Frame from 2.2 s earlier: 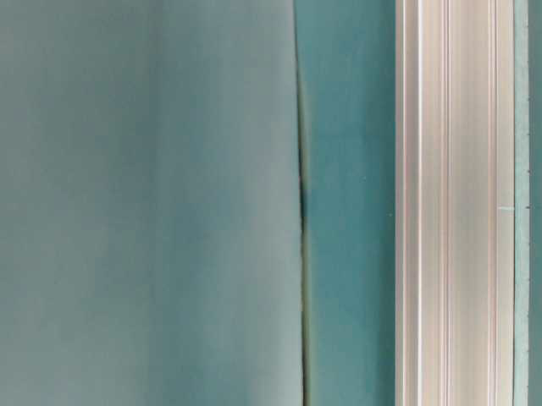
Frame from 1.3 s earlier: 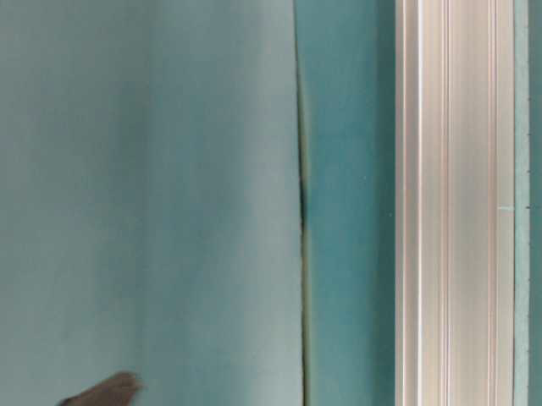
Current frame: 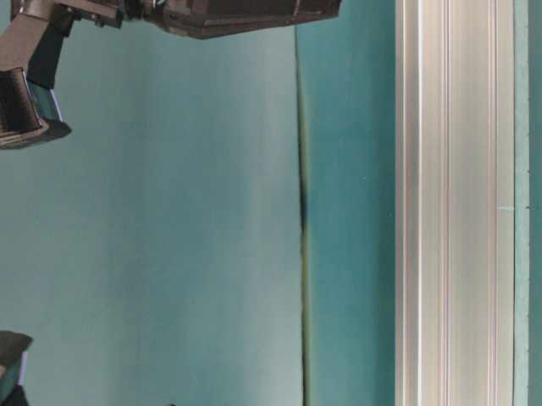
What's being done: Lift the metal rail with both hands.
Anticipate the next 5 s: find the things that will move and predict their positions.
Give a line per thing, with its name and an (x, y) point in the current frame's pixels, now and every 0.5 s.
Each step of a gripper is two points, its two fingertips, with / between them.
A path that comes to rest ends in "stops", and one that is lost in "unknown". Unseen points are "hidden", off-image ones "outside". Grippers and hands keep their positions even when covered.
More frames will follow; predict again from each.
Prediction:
silver metal rail: (455, 206) (455, 206) (455, 206) (455, 206) (455, 206) (433, 208) (399, 210) (252, 203) (110, 209) (0, 211) hidden
left gripper: outside (398, 404)/(360, 404) (435, 404)/(391, 400) (473, 404)/(423, 396) (501, 404)/(456, 395) (470, 404)/(445, 400) (433, 404)/(408, 402) (276, 404)/(253, 403) (157, 404)/(135, 404) outside outside
right gripper: (373, 0)/(340, 7) (416, 0)/(375, 20) (450, 2)/(402, 25) (483, 5)/(430, 30) (508, 9)/(461, 32) (479, 13)/(453, 31) (444, 14)/(419, 34) (291, 2)/(269, 17) (157, 2)/(137, 19) outside outside

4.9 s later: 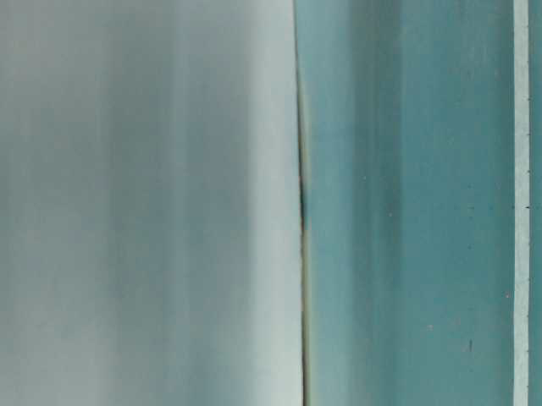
silver metal rail: hidden hidden (95, 195) (291, 193) (388, 205) (430, 204) (447, 204) (452, 206) (453, 205) stops
left gripper: outside outside (135, 403)/(114, 391) (331, 392)/(308, 378) (422, 402)/(399, 386) (464, 403)/(440, 387) (483, 404)/(458, 390) (490, 404)/(465, 392) (493, 404)/(462, 391) (494, 401)/(452, 388) (443, 400)/(402, 382)
right gripper: outside outside (122, 0)/(102, 4) (314, 1)/(293, 11) (426, 18)/(403, 33) (470, 15)/(446, 31) (488, 12)/(463, 28) (494, 13)/(468, 29) (501, 10)/(467, 27) (514, 3)/(460, 21) (483, 11)/(429, 29)

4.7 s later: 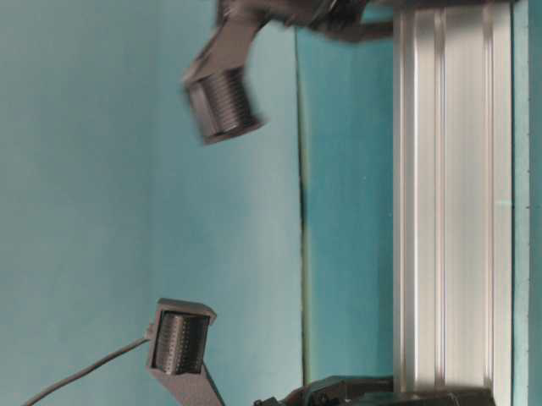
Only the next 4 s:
left gripper: (495, 400)/(449, 387) (413, 400)/(375, 378) (331, 401)/(301, 369) (210, 403)/(190, 387) (106, 404)/(95, 404) outside outside outside outside
right gripper: (518, 0)/(457, 19) (462, 18)/(413, 35) (406, 35)/(368, 51) (280, 41)/(257, 51) (146, 34)/(134, 38) (65, 1)/(51, 3) outside outside outside

